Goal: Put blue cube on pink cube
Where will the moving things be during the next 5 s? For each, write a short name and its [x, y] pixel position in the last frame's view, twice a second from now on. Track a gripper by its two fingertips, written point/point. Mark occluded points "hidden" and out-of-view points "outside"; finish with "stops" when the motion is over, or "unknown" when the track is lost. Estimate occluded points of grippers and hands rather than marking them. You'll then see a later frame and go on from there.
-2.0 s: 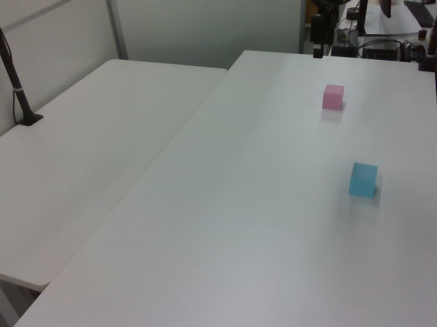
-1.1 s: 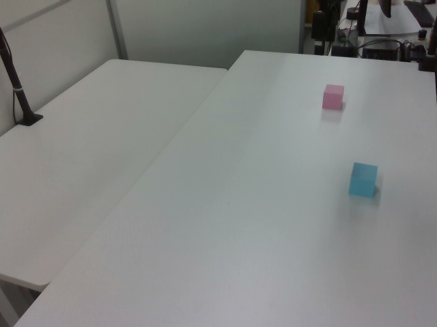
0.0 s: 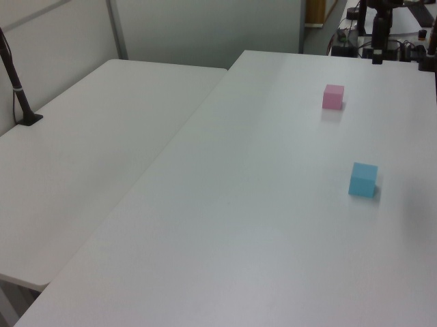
blue cube: [363, 180] [363, 180] [363, 180] [363, 180] [363, 180] [363, 180] [361, 172] [355, 141] [357, 83] [348, 55] [353, 40]
gripper: [382, 51]/[377, 64] [377, 96]/[377, 113] [375, 143]/[376, 161] [370, 156]/[370, 175] [370, 165]/[369, 185] [367, 170]/[365, 189] [365, 174]/[363, 188] [358, 135]/[357, 149] [360, 78]/[359, 90] [351, 53]/[349, 62] [357, 36]/[355, 44]

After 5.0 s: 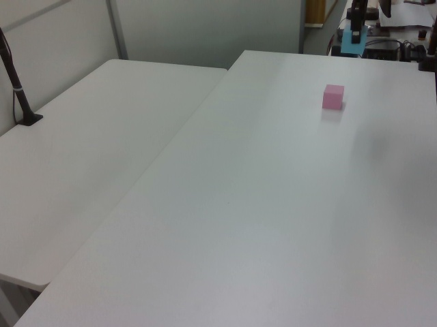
blue cube: [354, 40] [345, 42] [340, 53] [338, 73] [338, 76] [335, 77] [334, 78] stops
gripper: [358, 36]/[356, 43] [349, 38]/[345, 46] [344, 49]/[339, 56] [342, 70]/[339, 77] [340, 72]/[338, 79] [339, 74]/[336, 81] [338, 74]/[335, 81] [337, 73]/[334, 82] [337, 70]/[333, 80] [336, 51]/[330, 62] [325, 50]/[316, 62]

